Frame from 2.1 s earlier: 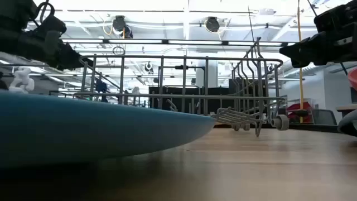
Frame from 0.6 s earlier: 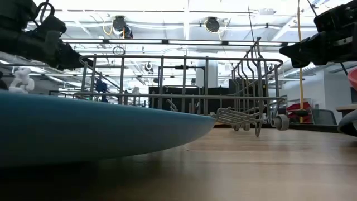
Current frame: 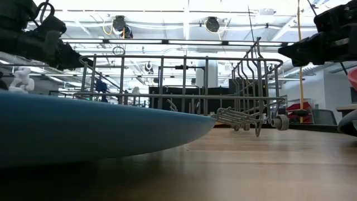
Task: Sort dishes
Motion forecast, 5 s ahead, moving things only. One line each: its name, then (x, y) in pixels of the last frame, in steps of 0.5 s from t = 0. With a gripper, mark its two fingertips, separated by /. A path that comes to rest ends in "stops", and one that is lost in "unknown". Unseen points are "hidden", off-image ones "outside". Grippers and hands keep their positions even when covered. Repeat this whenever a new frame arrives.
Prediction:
robot's left gripper: (94, 64)/(94, 64) (94, 64)/(94, 64) (94, 64)/(94, 64) (94, 64)/(94, 64) (93, 51)/(93, 51) outside outside outside outside outside outside
robot's right gripper: (273, 50)/(273, 51) (282, 4)/(281, 5) outside outside outside outside outside outside (155, 42)/(207, 91) (176, 79)/(228, 114) (189, 95)/(236, 121)

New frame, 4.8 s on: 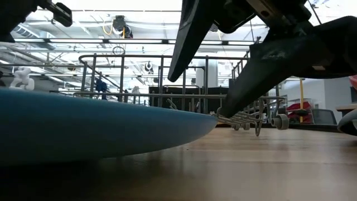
blue plate: (81, 128) (81, 128) (79, 126) (69, 113) (59, 95) (49, 52) (49, 11) (77, 0) (128, 0) (132, 2) (146, 14)
robot's right gripper: (175, 83)/(223, 114) (166, 113)/(214, 140) (160, 128)/(197, 148) (171, 129)/(173, 130) (145, 91)/(146, 92) (130, 34)/(131, 35) outside outside outside outside outside

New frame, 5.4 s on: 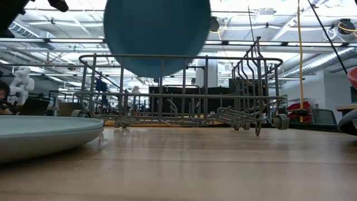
blue plate: (157, 23) (155, 12) (142, 6) (130, 15) (119, 23) (114, 34) (111, 51) (109, 55) (113, 60) (115, 62) (115, 62)
robot's right gripper: outside outside outside outside (133, 8)/(133, 8) (130, 12)/(130, 12) (123, 30)/(123, 30) (123, 39)/(123, 39) (124, 41)/(123, 40) (127, 40)/(122, 38) (146, 6)/(142, 4)

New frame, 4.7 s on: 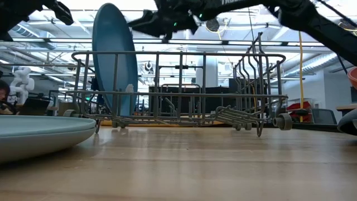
blue plate: (115, 62) (116, 62) (116, 62) (116, 62) (119, 62) (132, 62) (146, 63) (151, 63) (155, 63) (159, 63) (159, 63)
pale green plate: (31, 131) (31, 131) (31, 131) (31, 131) (31, 131) (27, 131) (23, 131) stops
pale grey-green plate: (31, 141) (31, 141) (31, 141) (31, 141) (31, 141) (27, 141) (23, 141) stops
grey wire dish rack: (180, 90) (180, 90) (180, 90) (180, 90) (182, 90) (194, 88) (205, 87) stops
robot's right gripper: (131, 27)/(128, 24) outside outside (101, 31)/(90, 32) (63, 61)/(84, 74) (56, 75)/(95, 90) (67, 29)/(96, 44) outside (47, 19)/(102, 54) (21, 97)/(82, 116) (47, 112)/(90, 125)

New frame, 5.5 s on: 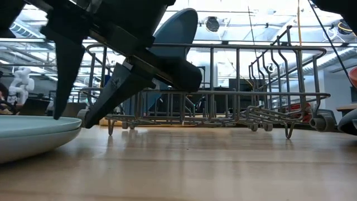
pale green plate: (23, 131) (22, 130) (20, 130) (20, 130) (20, 130) (20, 130) (22, 135) (25, 141) (26, 133) (26, 124) (27, 116)
pale grey-green plate: (23, 141) (22, 141) (20, 141) (20, 141) (20, 141) (20, 141) (22, 142) (25, 150) (26, 141) (26, 133) (27, 124)
robot's right gripper: (60, 117)/(84, 124) (74, 120)/(75, 120) (62, 116)/(67, 117) (55, 112)/(88, 120) (55, 121)/(85, 127) (57, 125)/(87, 130) (54, 135)/(79, 138) (66, 132)/(68, 133) (68, 124)/(69, 124) (80, 111)/(81, 111) (83, 107)/(84, 107)

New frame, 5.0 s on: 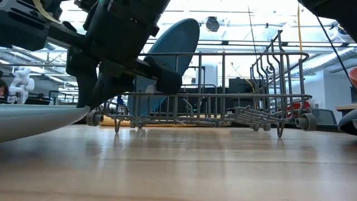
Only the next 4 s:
pale green plate: (27, 116) (28, 115) (29, 114) (29, 113) (30, 112) (31, 112) (33, 113) (35, 113) (32, 111)
pale grey-green plate: (27, 124) (28, 124) (29, 123) (29, 122) (30, 121) (31, 121) stops
robot's left gripper: outside outside (31, 48)/(15, 27) outside outside outside outside outside outside
robot's right gripper: (83, 107)/(84, 107) (85, 107)/(86, 107) (88, 106)/(89, 106) (88, 104)/(89, 104) (89, 101)/(90, 102) (88, 101)/(89, 101) (89, 101)/(90, 101) (89, 100)/(90, 100) (86, 99)/(90, 99)

